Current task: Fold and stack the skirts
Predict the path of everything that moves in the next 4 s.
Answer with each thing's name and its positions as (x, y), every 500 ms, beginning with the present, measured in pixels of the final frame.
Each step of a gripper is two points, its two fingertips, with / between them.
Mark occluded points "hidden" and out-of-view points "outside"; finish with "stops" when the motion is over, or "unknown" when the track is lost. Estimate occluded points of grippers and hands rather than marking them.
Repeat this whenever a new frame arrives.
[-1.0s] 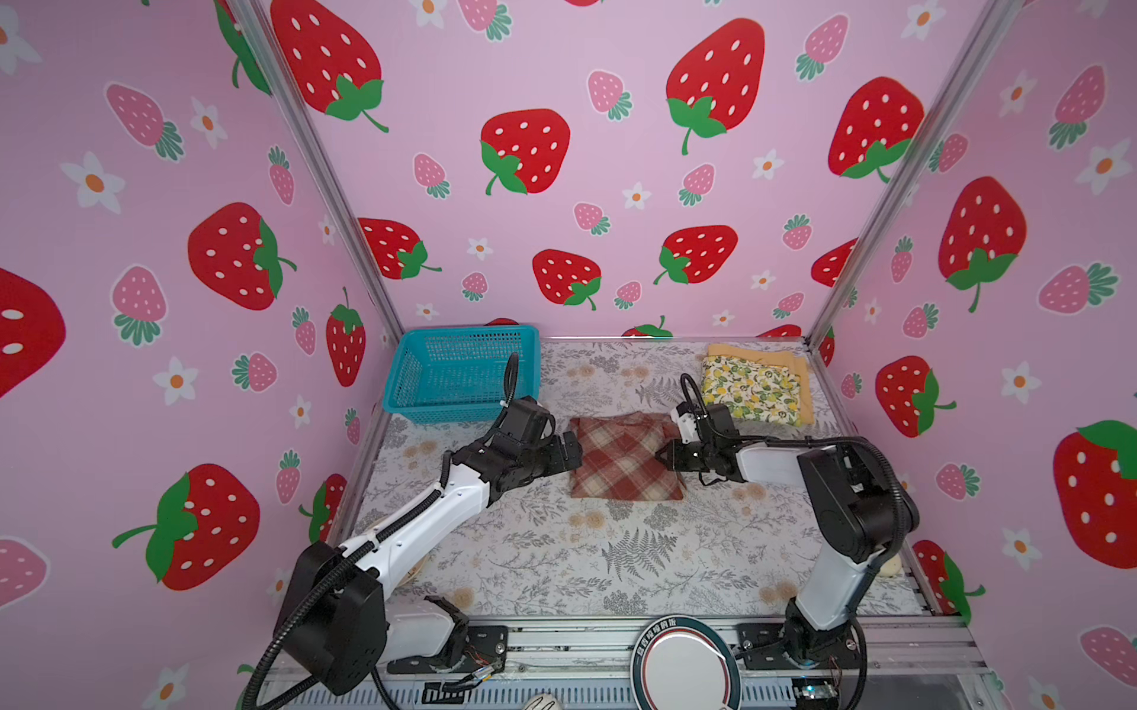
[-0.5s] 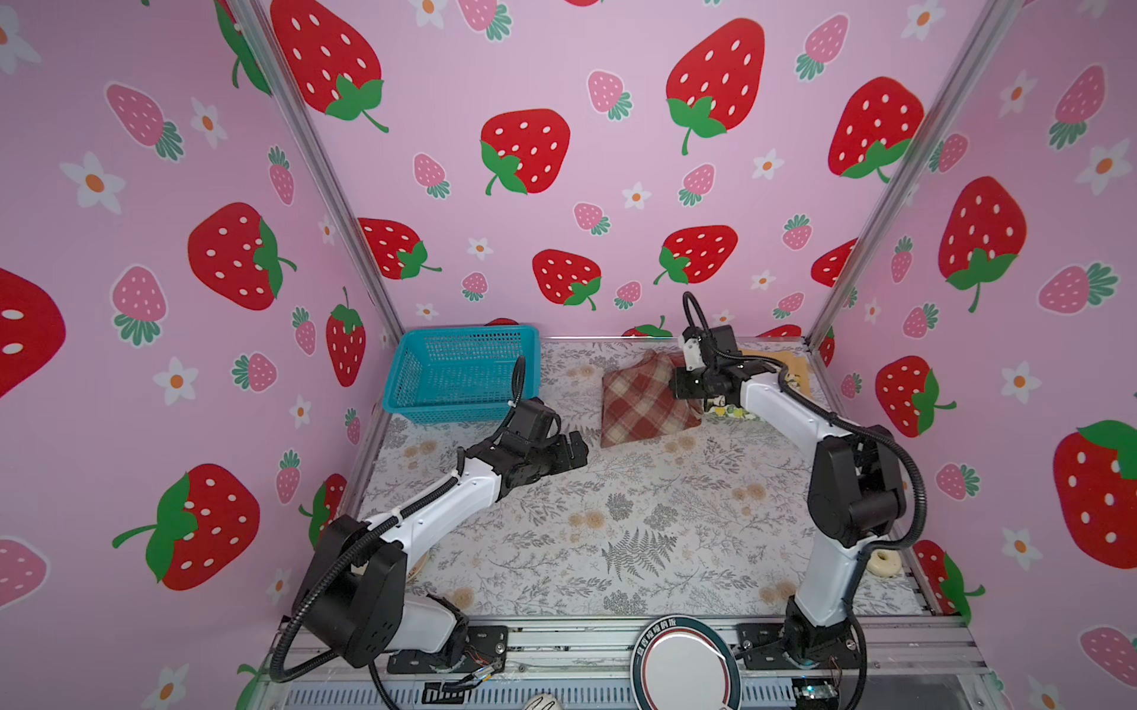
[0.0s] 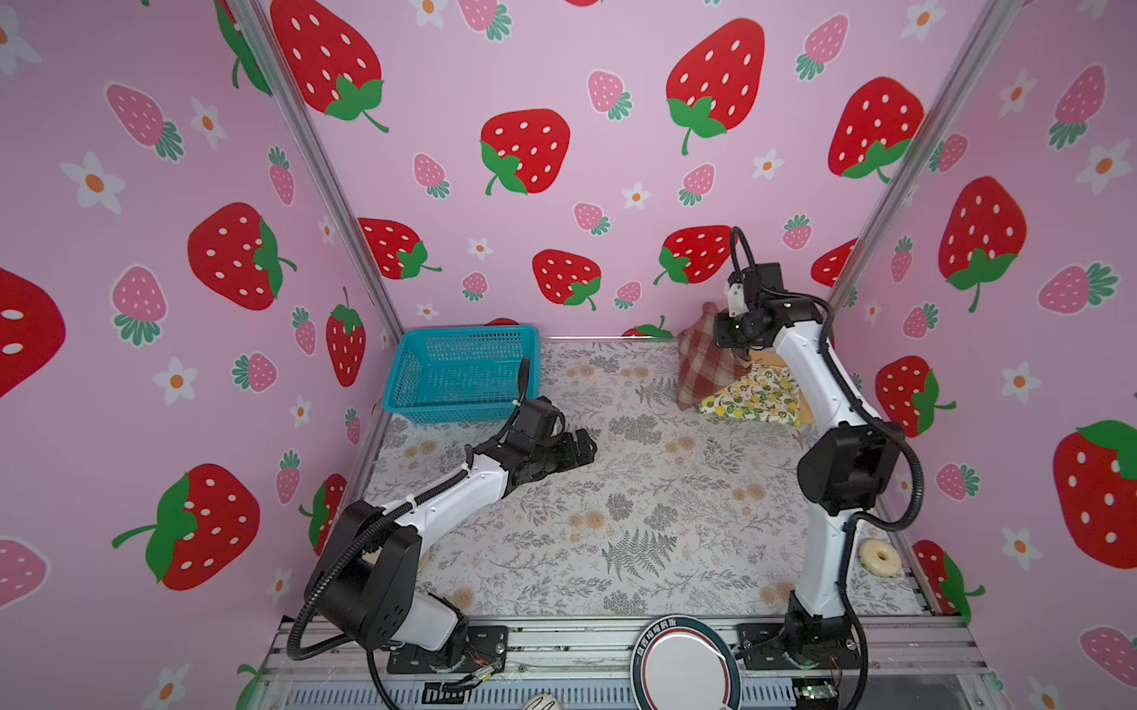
red plaid skirt: (709, 359) (728, 390) (738, 396) stops
robot's left gripper: (563, 455)/(597, 443) (563, 455)/(597, 443) (557, 455)/(593, 444) (530, 449)/(571, 443) (480, 447)/(525, 444) (442, 448)/(484, 440) stops
robot's right gripper: (721, 333)/(725, 333) (762, 380)/(766, 381) (768, 391)/(786, 396) (761, 368)/(801, 380) (737, 386)/(776, 395) (735, 401)/(772, 411) (743, 420)/(783, 427) (758, 431)/(802, 440) (757, 432)/(801, 439)

